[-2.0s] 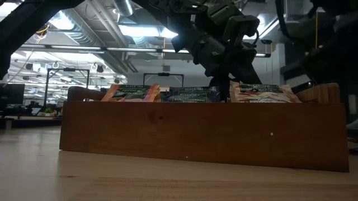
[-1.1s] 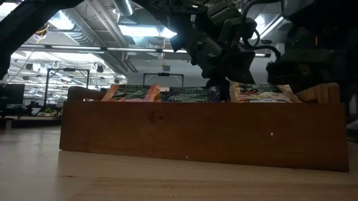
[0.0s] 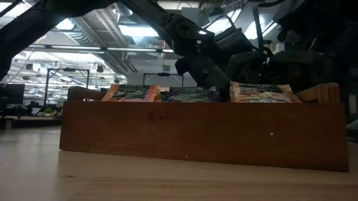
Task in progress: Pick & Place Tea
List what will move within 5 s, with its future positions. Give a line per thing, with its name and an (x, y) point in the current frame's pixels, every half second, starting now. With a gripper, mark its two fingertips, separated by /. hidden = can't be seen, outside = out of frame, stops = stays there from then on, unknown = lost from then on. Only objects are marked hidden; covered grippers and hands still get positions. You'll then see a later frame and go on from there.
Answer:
dark purple tea packet: hidden hidden hidden hidden hidden hidden hidden hidden hidden (242, 58) (228, 51)
left gripper: (248, 126)/(263, 121) (247, 126)/(262, 122) (247, 126)/(261, 122) (246, 126)/(261, 122) (246, 126)/(261, 122) (246, 126)/(261, 122) (247, 106)/(259, 101) (251, 65)/(256, 59) (252, 55)/(258, 50) (219, 48)/(223, 44) (199, 47)/(200, 39)
right gripper: (285, 126)/(301, 128) (286, 126)/(299, 128) (287, 126)/(298, 127) (288, 126)/(296, 127) (290, 127)/(296, 128) (288, 127)/(291, 128) (287, 123)/(289, 125) (281, 110)/(282, 111) (272, 89)/(273, 91) (259, 66)/(260, 68) (236, 46)/(237, 49)

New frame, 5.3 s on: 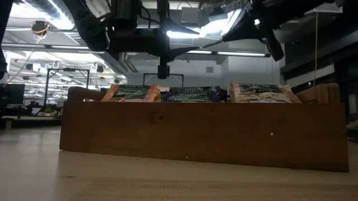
dark purple tea packet: (214, 44) (208, 35) (205, 38) (206, 38) (209, 37) (196, 40) (171, 44) (194, 47) (191, 89) (189, 102) (194, 116)
left gripper: (200, 47)/(200, 34) (196, 53)/(195, 40) (198, 46)/(198, 37) (198, 39)/(198, 35) (199, 37)/(198, 35) (185, 40)/(186, 36) (161, 44)/(165, 39) (180, 44)/(186, 39) (181, 80)/(187, 74) (179, 92)/(185, 85) (186, 80)/(190, 78)
right gripper: (222, 39)/(223, 41) (218, 30)/(219, 32) (215, 34)/(216, 36) (218, 38)/(220, 44) (234, 46)/(240, 55) (273, 67)/(281, 75) (320, 95)/(331, 99) (330, 99)/(342, 103) stops

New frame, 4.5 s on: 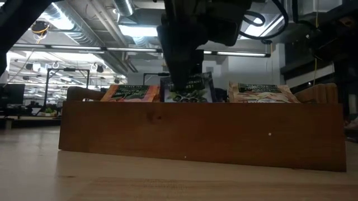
dark purple tea packet: (189, 102) (194, 116) stops
left gripper: (179, 92)/(185, 85) (186, 80)/(190, 78) (224, 41)/(229, 29) (214, 63)/(219, 54) (189, 80)/(193, 73) (185, 84)/(189, 77) (192, 75)/(195, 68) (195, 76)/(198, 69) (197, 77)/(201, 70) (203, 77)/(207, 71) (217, 76)/(221, 71)
right gripper: (330, 99)/(342, 103) (330, 99)/(342, 103) (338, 100)/(351, 104) (336, 106)/(351, 109) (322, 117)/(338, 119) (305, 118)/(321, 120) (286, 112)/(299, 114) (286, 117)/(298, 119) (285, 122)/(297, 124) (285, 119)/(295, 121) (287, 110)/(297, 113)

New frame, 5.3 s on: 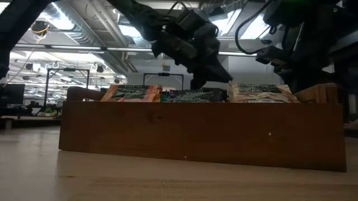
left gripper: (228, 83)/(233, 79) (234, 100)/(240, 95) (242, 114)/(249, 108) (246, 117)/(252, 112) (247, 120)/(254, 115) (248, 122)/(255, 117) (250, 123)/(257, 118) (251, 123)/(258, 118) (252, 123)/(259, 118) (241, 117)/(247, 111) (221, 107)/(228, 101)
right gripper: (291, 112)/(302, 114) (295, 118)/(306, 120) (300, 122)/(312, 124) (301, 119)/(312, 121) (298, 121)/(309, 123) (292, 126)/(303, 128) (290, 126)/(299, 128) (289, 126)/(296, 128) (288, 127)/(292, 128) (286, 121)/(289, 123) (283, 111)/(286, 113)

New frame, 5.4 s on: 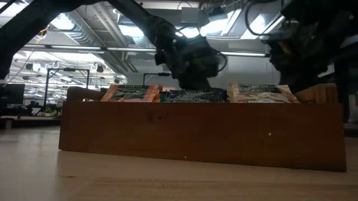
dark purple tea packet: hidden hidden (240, 69) (224, 59) (211, 52) (210, 51) (206, 47) (200, 43) (193, 31) (204, 15) (212, 10)
left gripper: (205, 99)/(213, 92) (199, 72)/(202, 62) (197, 56)/(197, 44) (199, 54)/(199, 42) (201, 53)/(201, 40) (198, 50)/(199, 37) (194, 46)/(198, 35) (191, 42)/(193, 39) (183, 33)/(184, 30) (195, 17)/(194, 14) (202, 12)/(201, 9)
right gripper: (281, 103)/(284, 105) (263, 79)/(265, 81) (245, 60)/(247, 62) (228, 50)/(230, 52) (214, 41)/(216, 44) (215, 41)/(217, 44) (215, 40)/(217, 43) (212, 33)/(216, 41) (208, 22)/(211, 35) (206, 11)/(208, 23) (205, 6)/(207, 18)

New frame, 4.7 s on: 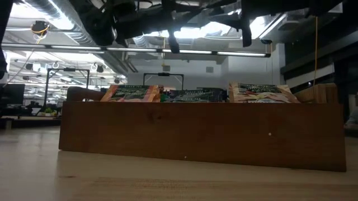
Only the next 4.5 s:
dark purple tea packet: (211, 9) (212, 11) (213, 11) (214, 8) (207, 8) (206, 9) (207, 8) (206, 11) (202, 11) (195, 33)
left gripper: (202, 10)/(201, 8) (202, 13)/(201, 11) (202, 13)/(201, 10) (203, 10)/(202, 8) (199, 13)/(198, 0) (208, 22)/(202, 8) (206, 17)/(203, 3) (202, 16)/(200, 8) (197, 11)/(197, 7) (192, 22)/(192, 18)
right gripper: (205, 7)/(208, 19) (205, 5)/(207, 17) (206, 5)/(207, 16) (206, 9)/(208, 12) (206, 8)/(207, 11) (211, 3)/(213, 6) (216, 4)/(217, 7) (220, 4)/(220, 10) (243, 12)/(243, 21) (252, 22)/(255, 33)

